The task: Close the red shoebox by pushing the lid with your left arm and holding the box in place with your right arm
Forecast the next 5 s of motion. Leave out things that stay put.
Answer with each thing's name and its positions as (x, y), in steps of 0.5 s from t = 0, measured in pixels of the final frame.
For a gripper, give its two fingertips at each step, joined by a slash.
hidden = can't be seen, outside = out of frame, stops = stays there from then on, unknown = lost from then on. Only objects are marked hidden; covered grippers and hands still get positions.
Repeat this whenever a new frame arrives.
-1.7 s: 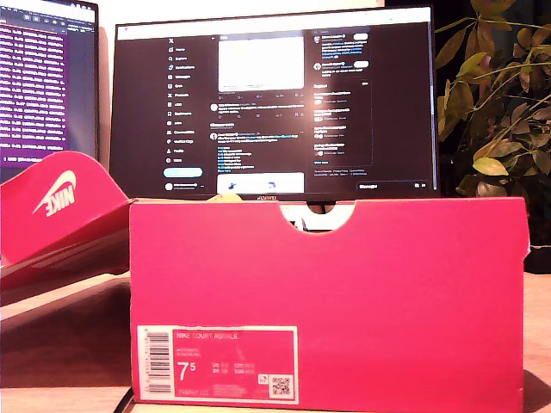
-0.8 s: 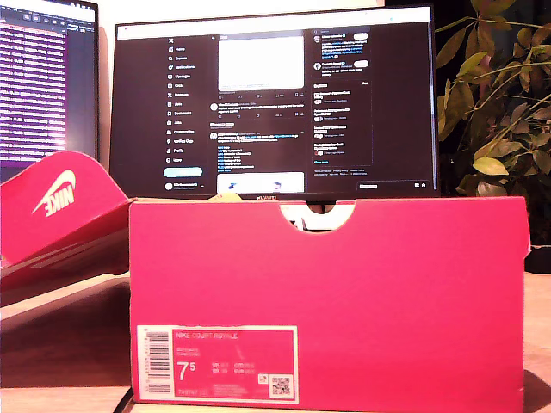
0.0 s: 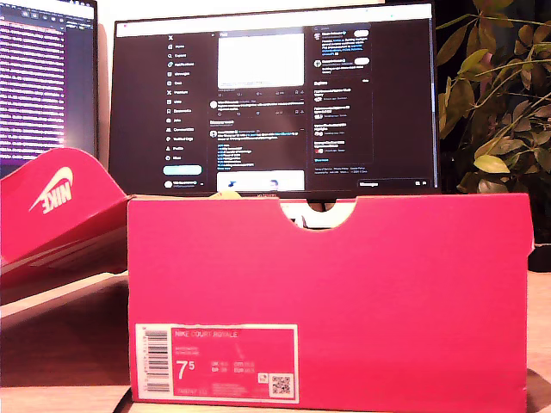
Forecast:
red Nike shoebox: (288, 286) (288, 286) (288, 286) (288, 286) (294, 284) (292, 278) (296, 268) (284, 255) (273, 259) (274, 279) (277, 299)
right gripper: outside outside (469, 275)/(461, 272) (467, 276)/(458, 273) (462, 277)/(454, 274) (460, 277)/(452, 274) (459, 277)/(450, 274) (446, 277)/(437, 274) (435, 274)/(427, 271) (450, 267)/(443, 264) (463, 218)/(461, 217)

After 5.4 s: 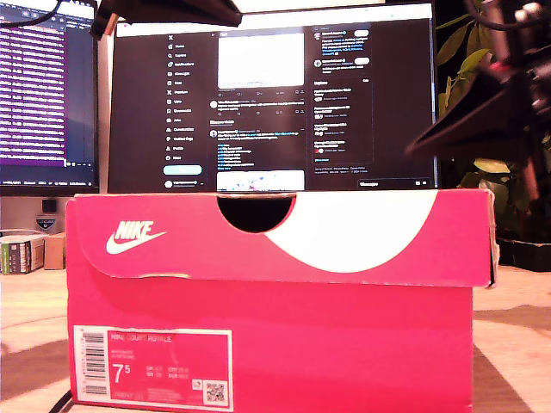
left gripper: (241, 15)/(237, 24) (222, 30)/(218, 36) (125, 31)/(121, 38) (51, 32)/(47, 39) outside outside outside outside outside outside outside
right gripper: (406, 151)/(411, 155) (399, 194)/(405, 192) (449, 132)/(454, 134) (486, 86)/(492, 90) outside outside outside outside outside outside outside

